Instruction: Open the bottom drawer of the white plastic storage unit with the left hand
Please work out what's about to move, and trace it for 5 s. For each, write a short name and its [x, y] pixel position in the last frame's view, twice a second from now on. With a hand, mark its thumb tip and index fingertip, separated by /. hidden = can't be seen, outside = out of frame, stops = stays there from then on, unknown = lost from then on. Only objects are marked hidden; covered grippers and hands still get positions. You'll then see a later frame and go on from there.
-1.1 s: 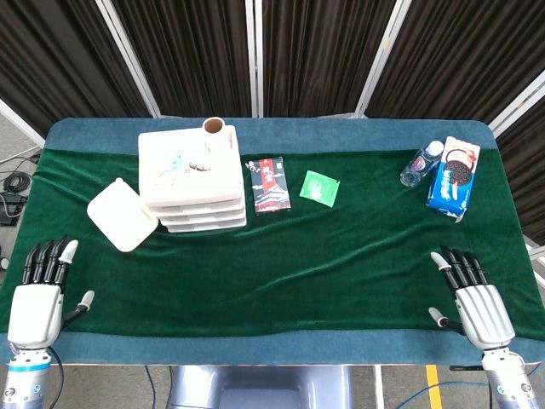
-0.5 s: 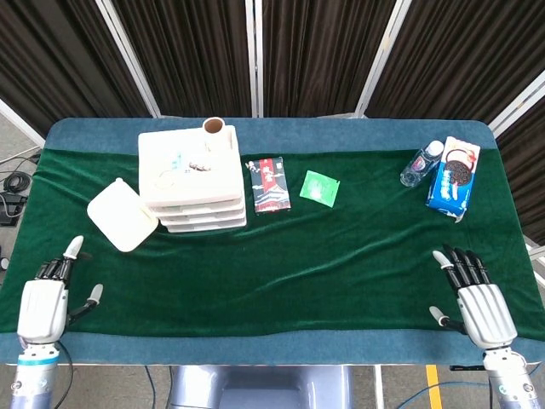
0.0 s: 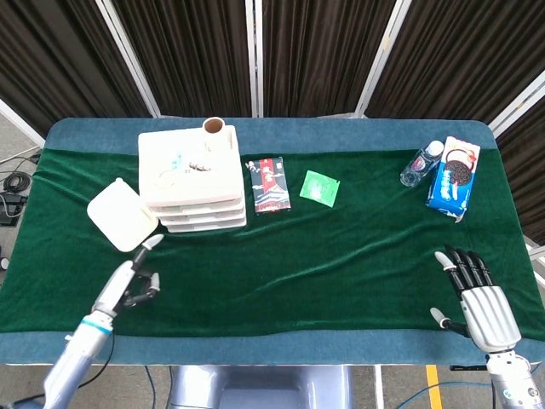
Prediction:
left robot hand: [156, 274]/[162, 236] [186, 260]/[192, 225] [201, 252]/[204, 221] [205, 250]/[206, 221] [205, 248]/[202, 221] [208, 246]/[204, 222] [210, 246]/[206, 223] [210, 252]/[211, 227] [209, 256]/[219, 230] [204, 262]/[215, 235] [194, 270]/[204, 239]

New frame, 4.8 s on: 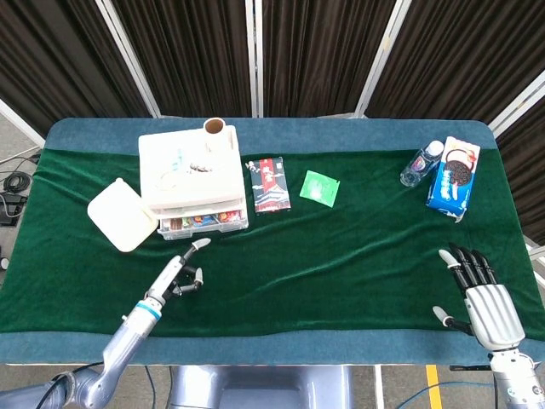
translucent white plastic drawer: [199, 200] [199, 200] [199, 200] [199, 200] [201, 202] [201, 208] [202, 213] [203, 216] stops
left robot hand: [199, 269]/[209, 240] [187, 271]/[197, 236] [170, 259]/[177, 223] [181, 252]/[187, 219] [187, 252]/[190, 228] [190, 255]/[192, 235] [191, 258]/[193, 240] [192, 262]/[195, 243] [193, 266]/[196, 247] [194, 266]/[195, 245] [194, 266]/[194, 243]

